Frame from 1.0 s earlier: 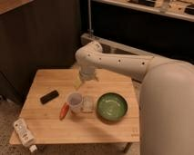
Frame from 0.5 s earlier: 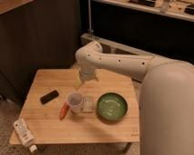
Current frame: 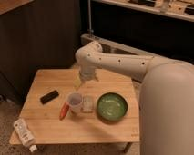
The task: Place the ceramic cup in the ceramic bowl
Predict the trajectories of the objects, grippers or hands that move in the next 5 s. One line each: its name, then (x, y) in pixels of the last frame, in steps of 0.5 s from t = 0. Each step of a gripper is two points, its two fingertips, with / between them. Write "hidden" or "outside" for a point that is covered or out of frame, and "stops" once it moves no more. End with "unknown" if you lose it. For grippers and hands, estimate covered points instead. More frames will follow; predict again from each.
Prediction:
white ceramic cup: (75, 103) (75, 103) (75, 103) (75, 103) (75, 103) (75, 103) (75, 103) (75, 103) (79, 100) (82, 100) (89, 97)
beige rectangular block: (88, 104) (88, 104) (88, 104) (88, 104) (88, 104) (88, 104) (88, 104) (88, 104) (88, 104) (90, 103) (95, 103)
robot's right gripper: (78, 89)/(95, 81) (78, 89)/(95, 81) (77, 91)/(94, 83) (76, 92)/(94, 84) (76, 93)/(94, 85) (77, 95)/(94, 86) (77, 96)/(95, 88) (78, 97)/(95, 90) (83, 98)/(91, 94) (88, 95)/(89, 95) (93, 92)/(94, 92)

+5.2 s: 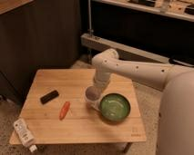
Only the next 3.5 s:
white ceramic cup: (92, 96) (101, 94) (106, 97) (110, 98) (113, 101) stops
robot's right gripper: (98, 92)/(100, 92) (107, 90)/(108, 90) (113, 93)/(114, 92) (116, 95)/(117, 94) (117, 97)/(119, 97) (116, 99)/(122, 98) (115, 100)/(124, 98) (113, 100)/(126, 99)

